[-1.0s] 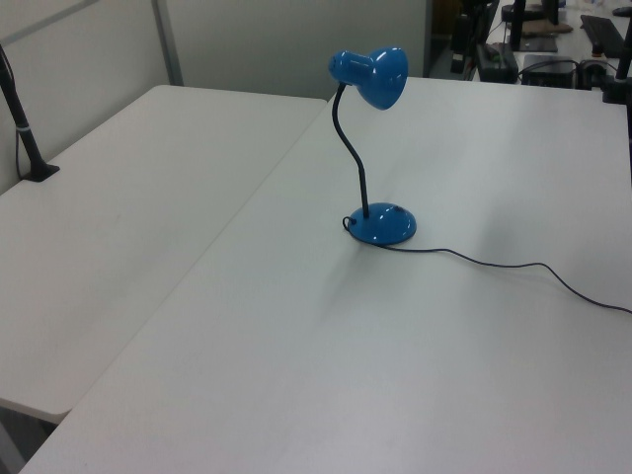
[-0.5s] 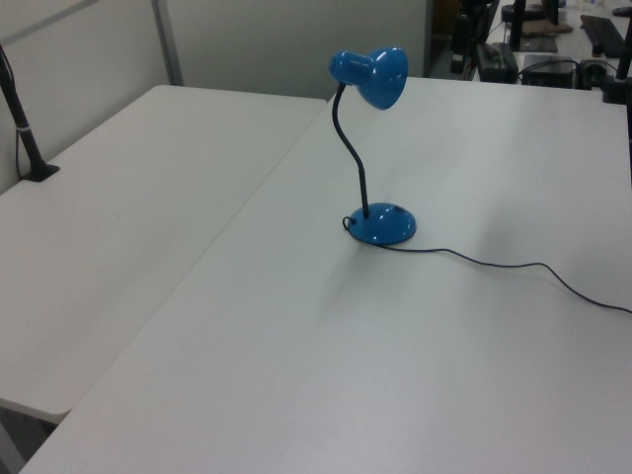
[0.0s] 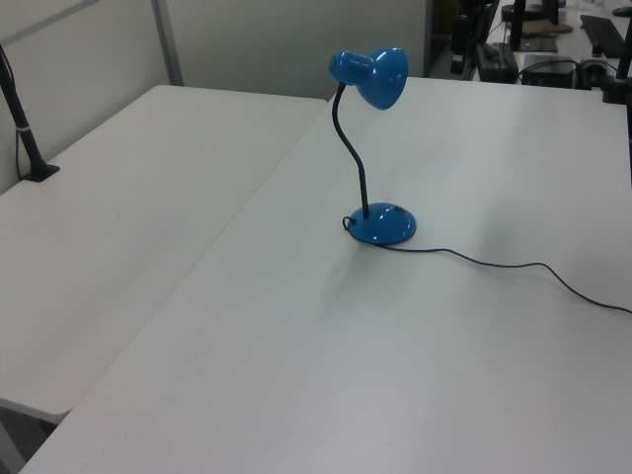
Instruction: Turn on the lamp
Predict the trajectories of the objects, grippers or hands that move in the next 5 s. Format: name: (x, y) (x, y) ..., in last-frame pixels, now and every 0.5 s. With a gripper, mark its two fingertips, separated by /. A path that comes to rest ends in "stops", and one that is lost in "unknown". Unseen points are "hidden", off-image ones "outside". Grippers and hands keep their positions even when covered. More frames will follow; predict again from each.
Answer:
gripper: (468, 57)/(457, 73) (468, 57)/(457, 73) (468, 57)/(457, 73) (470, 69)/(472, 86) (451, 131)/(452, 140) (414, 178)/(414, 178) (400, 195)/(400, 195) (399, 203)/(398, 204) (394, 206)/(394, 206) (416, 206)/(416, 206) (456, 177)/(456, 177)

